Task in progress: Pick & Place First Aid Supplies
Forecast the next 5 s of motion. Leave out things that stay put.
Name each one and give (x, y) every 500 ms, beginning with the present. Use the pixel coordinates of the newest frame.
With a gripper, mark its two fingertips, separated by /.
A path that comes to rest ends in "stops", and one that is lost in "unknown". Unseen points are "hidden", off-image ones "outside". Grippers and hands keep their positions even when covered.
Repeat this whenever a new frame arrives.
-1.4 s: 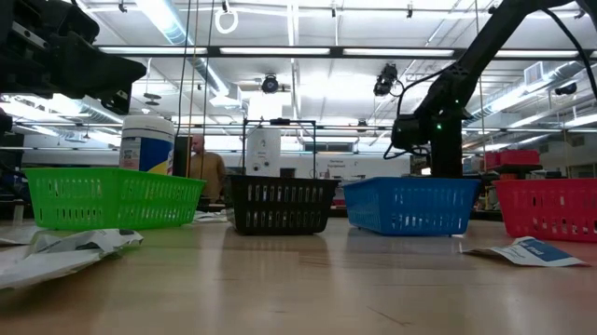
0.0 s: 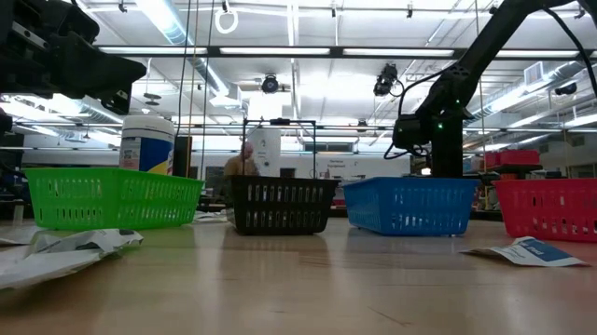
small pale pink packet: hidden hidden hidden hidden (469, 130) (522, 127) hidden hidden hidden hidden hidden
robot's right gripper: (440, 221)/(452, 222) (427, 197)/(438, 199) (407, 157)/(415, 162) (434, 139)/(437, 144) (476, 130)/(464, 134) (537, 123)/(515, 128) (570, 168)/(545, 171) (572, 173)/(530, 175) (518, 150)/(488, 154) (470, 146)/(470, 152) (437, 151)/(448, 155)

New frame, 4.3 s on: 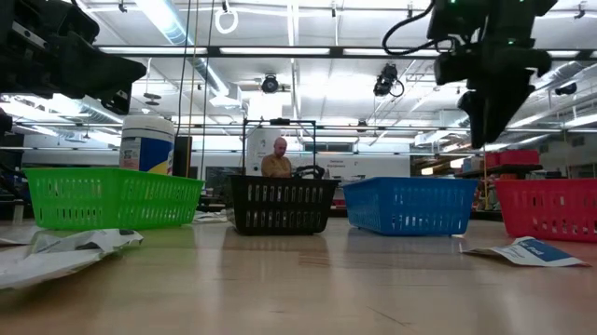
robot's right gripper: (485, 143)/(475, 149) (459, 158)/(467, 163) (422, 152)/(434, 155) (428, 179)/(439, 178) (425, 198)/(436, 196) (435, 213)/(443, 211) (432, 215)/(439, 214) stops

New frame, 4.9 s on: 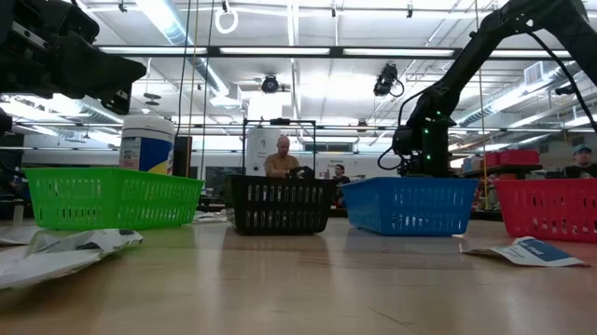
white gauze packet: hidden hidden hidden hidden hidden hidden (418, 154) (407, 146) (393, 131) (384, 138) hidden
robot's right gripper: (431, 217)/(438, 216) (431, 219)/(438, 218) (433, 219)/(436, 218) (435, 219)/(435, 219) (433, 201)/(433, 201) (425, 168)/(425, 168) (408, 153)/(408, 153) (394, 144)/(394, 144) (382, 126)/(382, 126) (373, 133)/(373, 133) (382, 163)/(382, 163)

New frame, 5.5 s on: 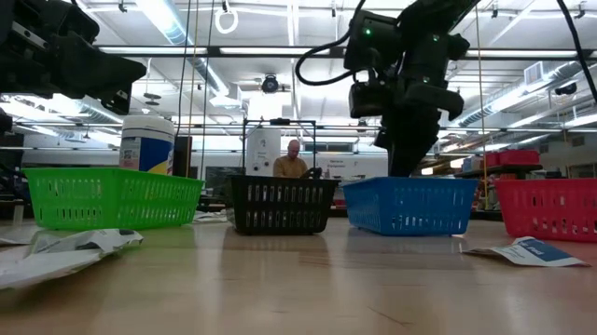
robot's right gripper: (393, 189)/(393, 189) (391, 186)/(388, 188) (390, 116)/(380, 127) (442, 60)/(410, 81) (518, 49)/(457, 86) (584, 151)/(490, 170) (557, 215)/(475, 216) (555, 228)/(468, 227) (561, 254)/(469, 244) (553, 263)/(471, 250) (535, 261)/(479, 252)

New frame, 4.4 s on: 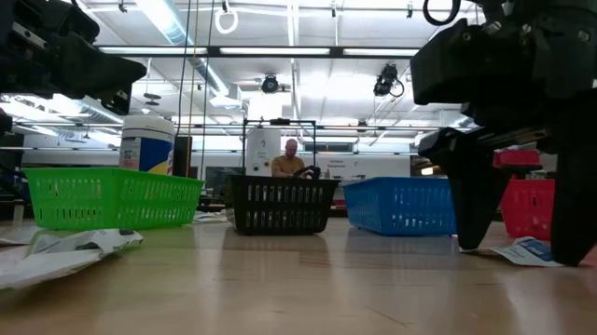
blue and white gauze pad packet: (528, 253) (518, 252) (511, 250) (526, 243) (524, 224) (476, 164) (401, 130) (393, 150) (393, 157) hidden hidden
robot's right gripper: (556, 263)/(469, 250) (537, 261)/(477, 252) (530, 261)/(481, 253) (536, 257)/(490, 251) (544, 242)/(495, 239) (477, 157)/(445, 167) (395, 131)/(383, 138) (390, 154)/(384, 157) (390, 160)/(384, 162) (411, 186)/(403, 186) (409, 185)/(400, 185)

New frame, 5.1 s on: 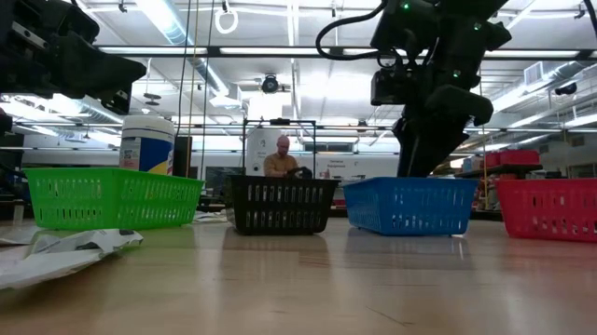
robot's right gripper: (409, 185)/(400, 185) (410, 133)/(393, 142) (532, 77)/(459, 99) outside/(581, 62) outside outside outside outside outside outside outside

